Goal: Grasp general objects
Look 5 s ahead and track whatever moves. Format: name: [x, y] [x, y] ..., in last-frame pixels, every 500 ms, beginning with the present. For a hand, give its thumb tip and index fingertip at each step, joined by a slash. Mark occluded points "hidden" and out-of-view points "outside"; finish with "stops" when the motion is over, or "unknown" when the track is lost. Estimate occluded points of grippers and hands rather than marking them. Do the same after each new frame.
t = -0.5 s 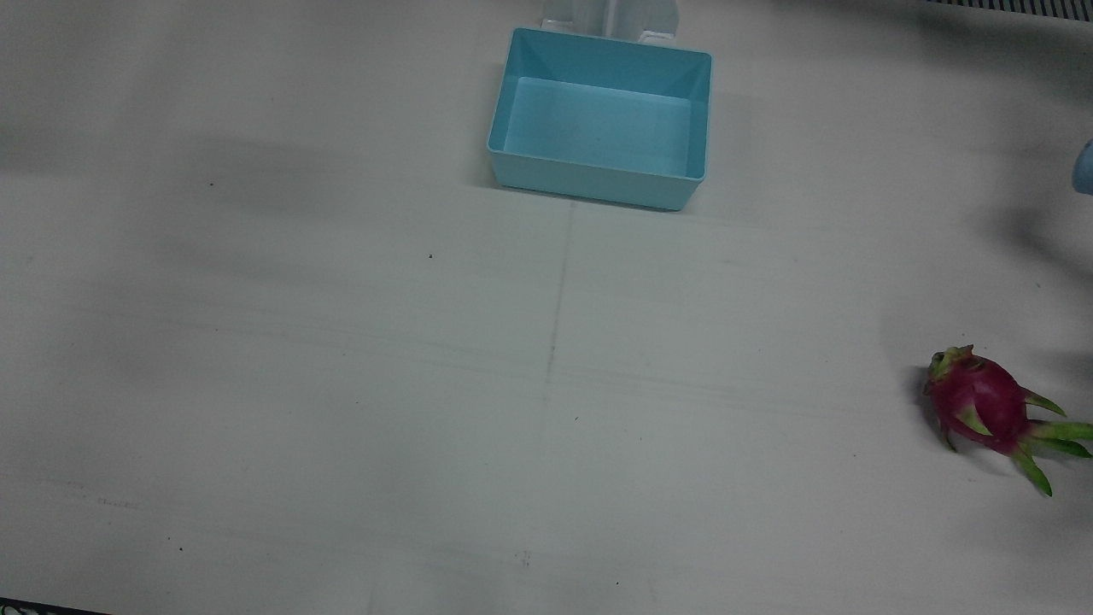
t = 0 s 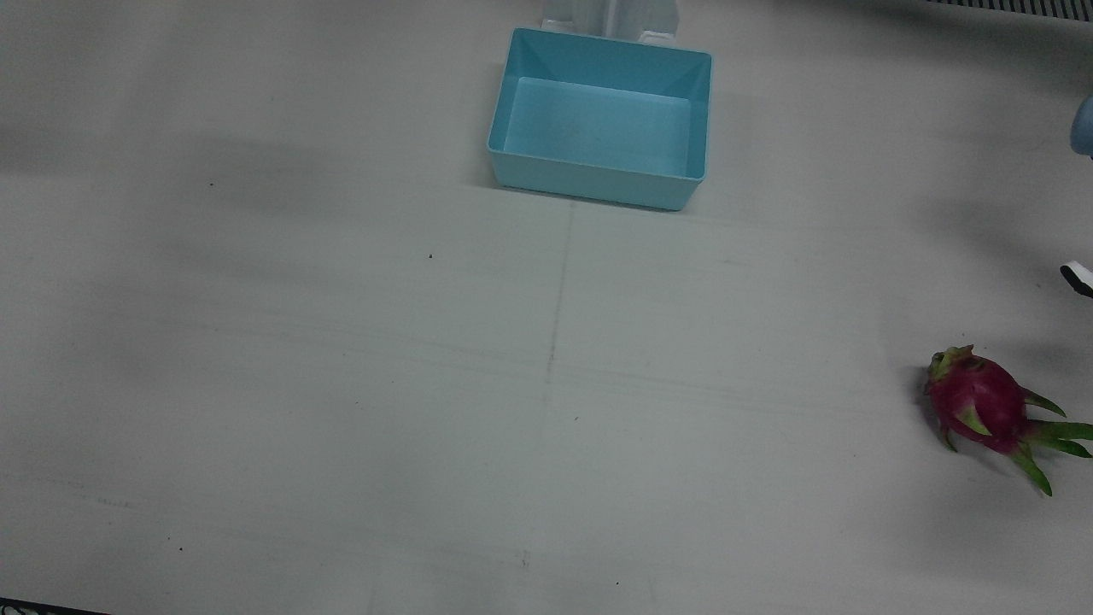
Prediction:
white five-fingered robot hand: [1066, 268]/[1091, 367] outside outside outside outside outside outside outside [1053, 311]/[1038, 427] [1033, 321]/[1012, 437] [1016, 329]/[994, 445]

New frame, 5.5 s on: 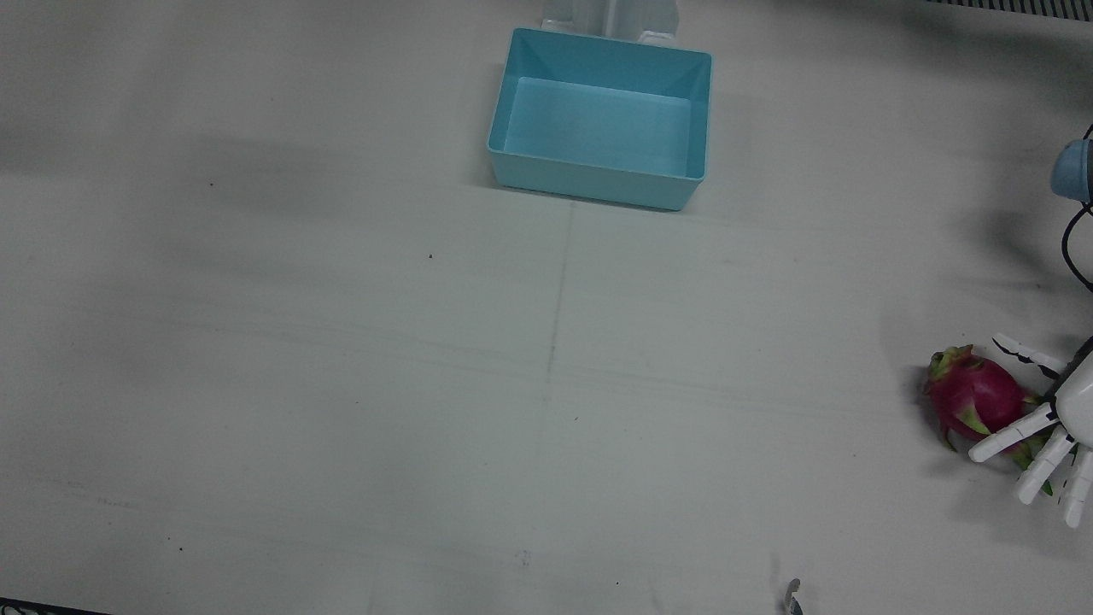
pink dragon fruit: [985, 407] [983, 397] [982, 387] [980, 366] [979, 326] [978, 286] [966, 235] [937, 166] [907, 97] [840, 56] [771, 17]
white five-fingered robot hand: [997, 338]/[973, 454] [988, 335]/[968, 444] [979, 332]/[963, 434] [972, 314]/[959, 413] [970, 271]/[958, 376] [967, 229]/[957, 338] [961, 177]/[941, 290] [950, 107]/[899, 220] [938, 37]/[857, 150] [882, 17]/[788, 103] [821, 1]/[718, 57]

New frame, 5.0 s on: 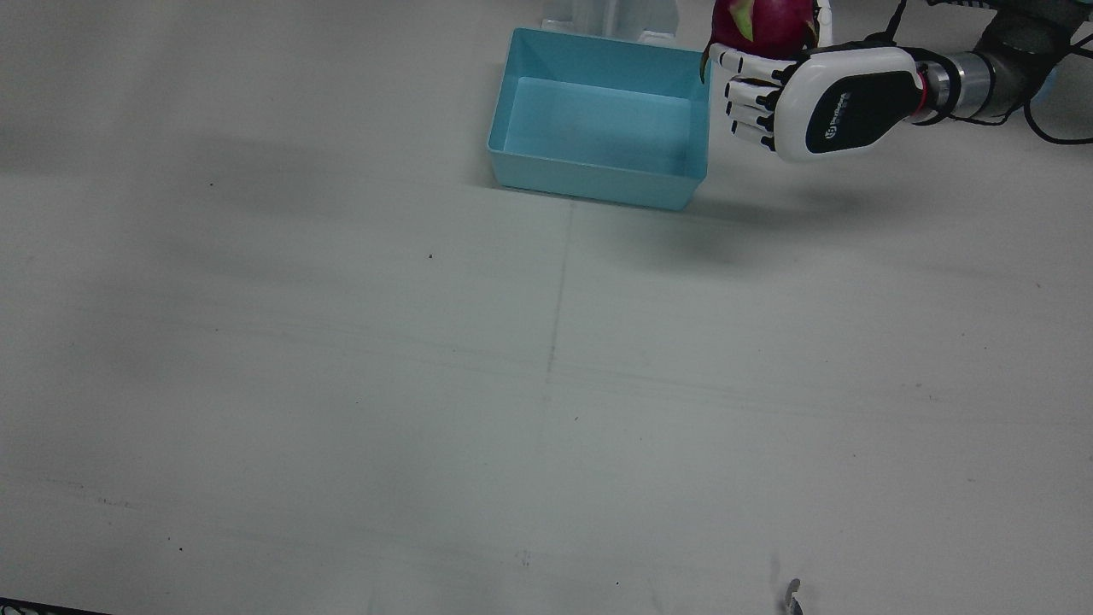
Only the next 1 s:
pink dragon fruit: [765, 14] [711, 7] [666, 2]
white five-fingered robot hand: [816, 0]/[712, 53] [758, 0]/[662, 30] [710, 0]/[622, 12]

